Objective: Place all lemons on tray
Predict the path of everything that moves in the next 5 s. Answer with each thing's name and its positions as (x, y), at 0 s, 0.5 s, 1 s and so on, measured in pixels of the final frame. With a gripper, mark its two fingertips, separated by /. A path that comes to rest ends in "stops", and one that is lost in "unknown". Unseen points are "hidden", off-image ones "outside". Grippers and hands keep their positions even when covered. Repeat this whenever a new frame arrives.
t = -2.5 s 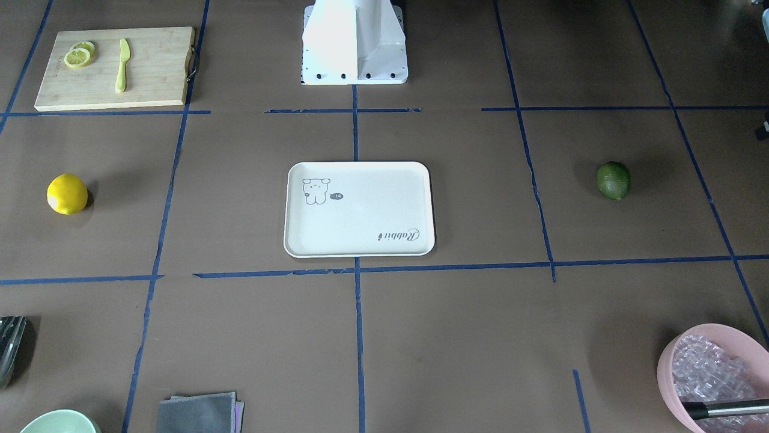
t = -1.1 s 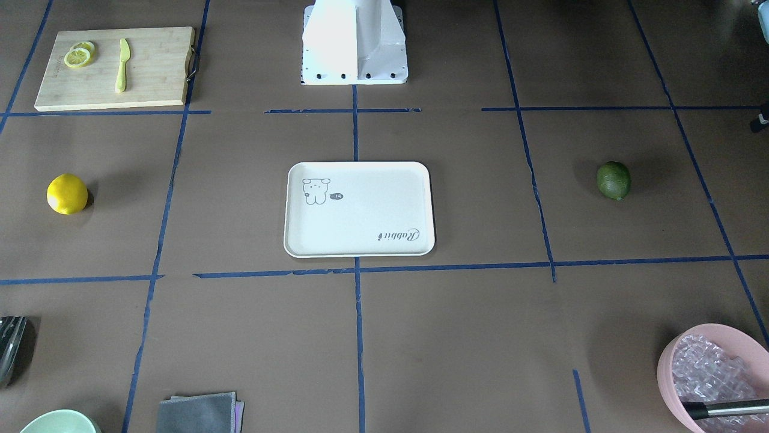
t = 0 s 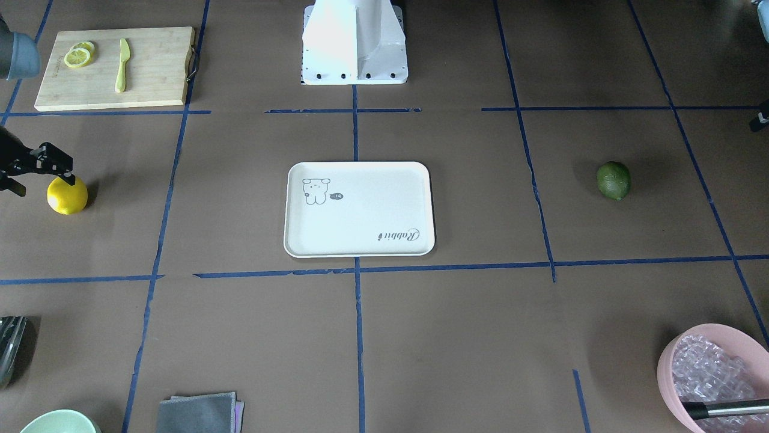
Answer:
yellow lemon: (67, 194) (67, 194) (70, 194) (73, 194) (112, 193) (208, 191) (278, 194) (311, 197) stops
robot's left gripper: outside/(751, 128) outside/(751, 128) outside/(751, 128) outside/(751, 128) outside/(751, 128) outside/(750, 126) outside/(748, 127) outside/(741, 128) outside/(731, 130) (737, 146)/(696, 143) (668, 161)/(630, 161)
robot's right gripper: (71, 182)/(26, 192) (82, 188)/(37, 198) (88, 189)/(44, 198) (92, 192)/(57, 200) (118, 188)/(87, 196) (248, 187)/(219, 189) (324, 195)/(296, 192) (328, 199)/(301, 195) (335, 197)/(299, 193) (318, 188)/(277, 184) (237, 172)/(194, 171)

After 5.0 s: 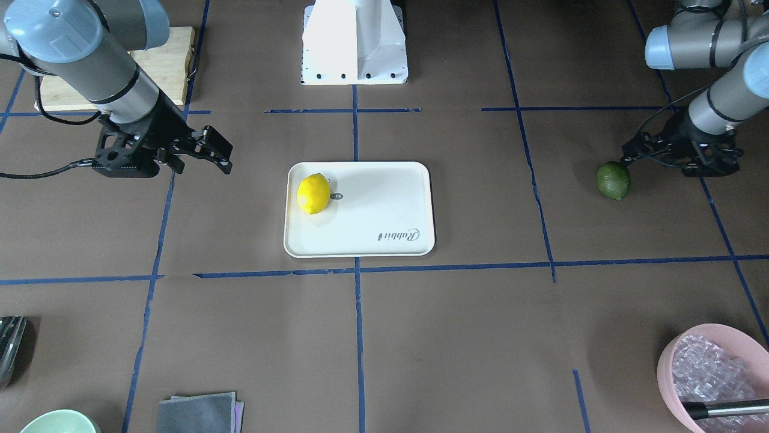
green lemon: (613, 180) (613, 181) (613, 182) (576, 184) (498, 187) (439, 191) (392, 195) stops
robot's left gripper: (662, 163)/(624, 163) (631, 173)/(593, 174) (628, 177)/(590, 178) (612, 183)/(585, 184) (524, 186)/(497, 188) (421, 185)/(393, 187) (403, 190)/(375, 192) (401, 188)/(370, 191) (420, 187)/(380, 190) (531, 164)/(488, 162) (717, 168)/(667, 159)
robot's right gripper: (230, 171)/(187, 171) (209, 171)/(165, 172) (207, 171)/(163, 172) (204, 172)/(160, 172) (169, 173)/(124, 174) (142, 175)/(95, 176) (140, 176)/(93, 178) (140, 177)/(93, 178) (134, 177)/(87, 178) (52, 174)/outside outside

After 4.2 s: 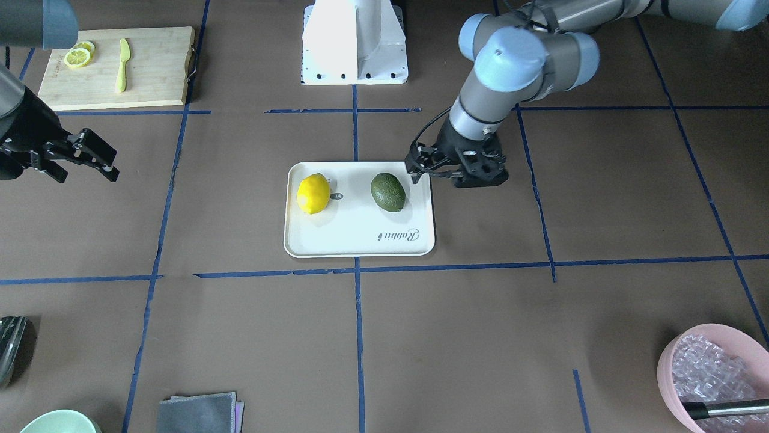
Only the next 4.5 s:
robot's left gripper: (454, 178)/(413, 180) (605, 165)/(560, 160) outside/(736, 158) outside outside outside stops
robot's right gripper: (115, 178)/(67, 179) outside outside outside stops

